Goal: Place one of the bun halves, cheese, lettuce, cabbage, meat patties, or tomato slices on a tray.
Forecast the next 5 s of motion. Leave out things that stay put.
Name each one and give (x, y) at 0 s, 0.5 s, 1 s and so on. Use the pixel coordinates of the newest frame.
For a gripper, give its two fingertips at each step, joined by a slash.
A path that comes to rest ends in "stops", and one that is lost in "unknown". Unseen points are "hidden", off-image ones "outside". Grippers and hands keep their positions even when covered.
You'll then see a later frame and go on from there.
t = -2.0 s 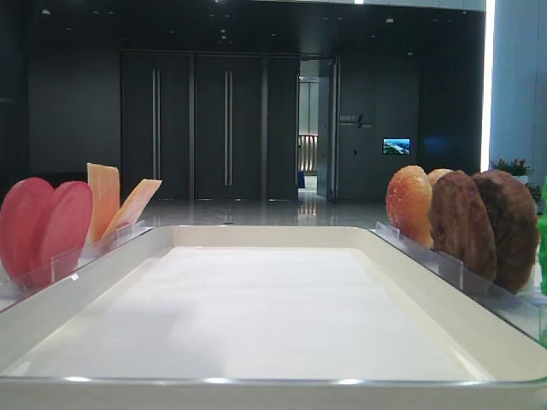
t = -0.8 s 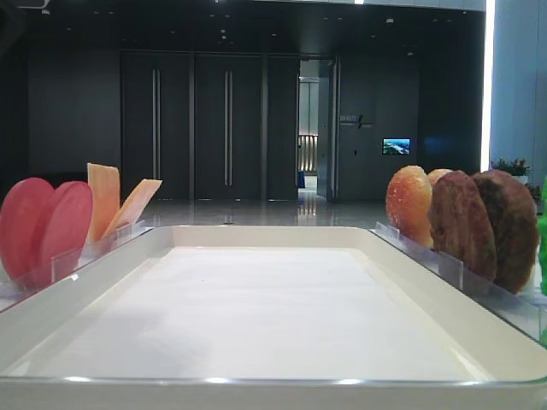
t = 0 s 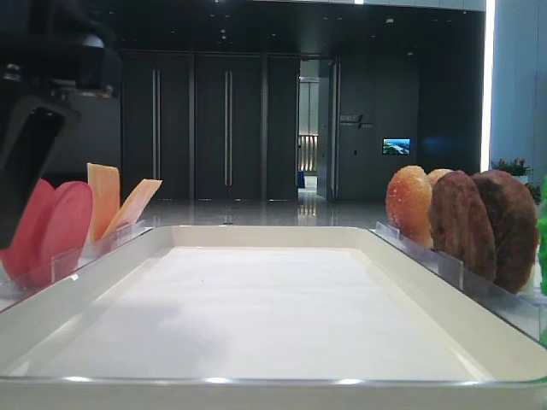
flat toasted bun half: hidden hidden (2, 213) (20, 173) (54, 127) (106, 181) (173, 170) (228, 170) (264, 238) (266, 269) (262, 291)
black robot gripper: (0, 246)/(0, 235) (0, 232)/(0, 228) (0, 193)/(0, 193) (10, 138)/(0, 145) (47, 88)/(2, 109) (101, 143)/(49, 168) (166, 136)/(121, 167) (217, 139)/(182, 174) (251, 212)/(218, 248) (253, 243)/(221, 280) (252, 262)/(218, 304)

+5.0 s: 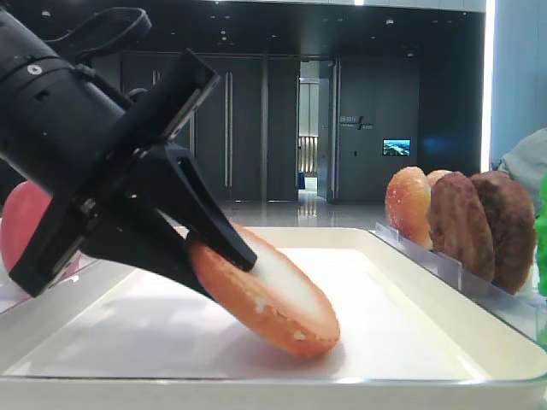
flat toasted bun half: (263, 290) (253, 297) (251, 296) (254, 293) (240, 323) (236, 332) stops
black robot gripper: (250, 264)/(219, 302) (266, 244)/(203, 321) (274, 228)/(196, 316) (263, 215)/(180, 299) (228, 193)/(135, 269) (157, 136)/(60, 195) outside outside outside outside outside

